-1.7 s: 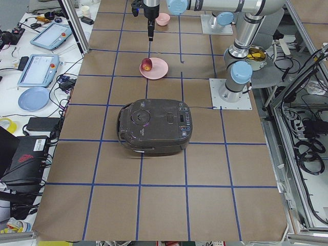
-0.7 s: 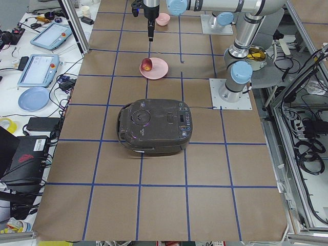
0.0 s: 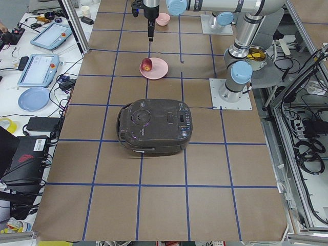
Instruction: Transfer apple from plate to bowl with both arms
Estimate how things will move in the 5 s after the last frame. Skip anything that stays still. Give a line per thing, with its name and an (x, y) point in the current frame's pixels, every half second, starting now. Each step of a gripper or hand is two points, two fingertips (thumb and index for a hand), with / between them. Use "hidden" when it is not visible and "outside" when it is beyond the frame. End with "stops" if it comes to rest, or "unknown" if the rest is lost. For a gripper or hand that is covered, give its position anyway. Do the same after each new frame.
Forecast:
left gripper: (151, 42)/(151, 37) (151, 42)/(151, 37) (151, 42)/(151, 38) (149, 46)/(149, 42) (147, 50)/(147, 46) (145, 57)/(146, 53) (145, 65)/(145, 59) (146, 69)/(146, 63) (146, 70)/(147, 63) (145, 69)/(145, 62) (143, 67)/(144, 61)
right gripper: outside outside outside outside outside outside outside (159, 13)/(158, 9) (161, 19)/(160, 14) stops

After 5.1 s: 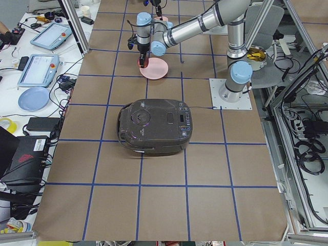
red apple: (143, 62) (143, 61) (146, 51) (152, 43) (158, 35) (162, 29) (163, 30) (163, 34) stops
small pink bowl: (161, 22) hidden hidden hidden (163, 37) stops
left gripper: (142, 67)/(143, 60) (142, 66)/(143, 59) (145, 57)/(147, 50) (152, 49)/(153, 42) (159, 41)/(159, 34) (163, 35)/(161, 28) (164, 35)/(163, 29) (165, 37)/(163, 32) (163, 35)/(163, 30) (161, 32)/(162, 28) (156, 34)/(156, 30)
right gripper: (160, 19)/(160, 16) (160, 27)/(160, 24) (162, 34)/(162, 31) outside outside outside outside outside outside outside outside
human hand: (6, 35)/(10, 34) (6, 35)/(10, 34) (6, 35)/(10, 34) (6, 35)/(10, 34) (6, 35)/(10, 34) outside outside outside outside (9, 30)/(14, 27) (7, 34)/(11, 32)

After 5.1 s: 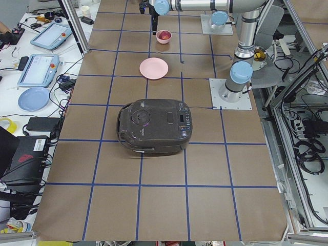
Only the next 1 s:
left gripper: (154, 35)/(155, 31) (152, 39)/(153, 34) (151, 43)/(151, 38)

